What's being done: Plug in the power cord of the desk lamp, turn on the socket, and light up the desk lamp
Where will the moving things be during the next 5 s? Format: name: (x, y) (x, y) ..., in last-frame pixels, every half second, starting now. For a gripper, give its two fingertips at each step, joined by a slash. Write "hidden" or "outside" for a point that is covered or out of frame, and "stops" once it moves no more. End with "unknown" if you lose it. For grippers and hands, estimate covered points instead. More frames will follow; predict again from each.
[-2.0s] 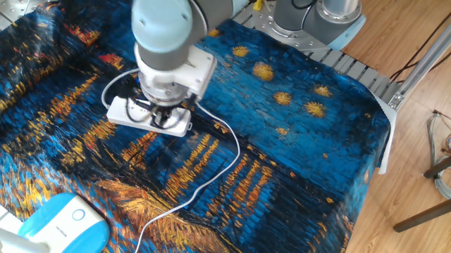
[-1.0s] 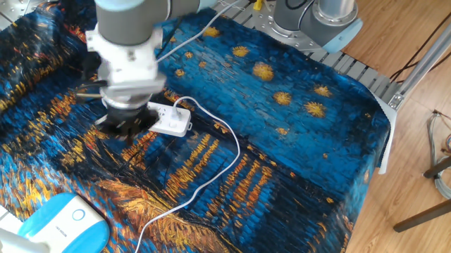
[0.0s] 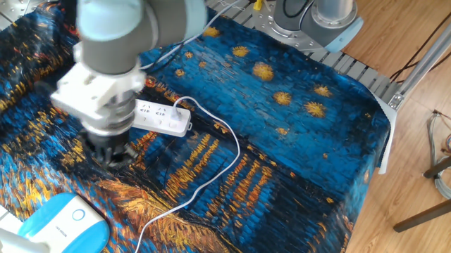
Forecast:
gripper: (110, 166)/(110, 166) (96, 184)/(95, 184) (97, 183)/(97, 183) (92, 193)/(91, 192) (85, 210)/(85, 209) (79, 219)/(78, 219) (75, 220)/(74, 219) (77, 216)/(77, 215) (79, 214)/(78, 214) (73, 218)/(73, 218) (76, 220)/(75, 220)

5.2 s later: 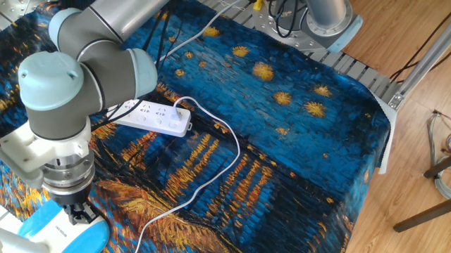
gripper: (77, 221)/(76, 220) (77, 219)/(76, 219) (75, 217)/(74, 217) (74, 220)/(73, 219) (69, 221)/(69, 221) (71, 220)/(70, 220) (75, 218)/(74, 218) (80, 213)/(79, 213) (80, 211)/(80, 210) (88, 199)/(88, 198) (104, 176)/(104, 175)

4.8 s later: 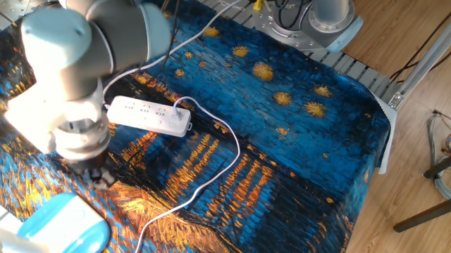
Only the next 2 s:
gripper: (96, 187)/(95, 187) (112, 164)/(111, 164) (118, 154)/(118, 153) (118, 152)/(118, 152) (114, 154)/(114, 153)

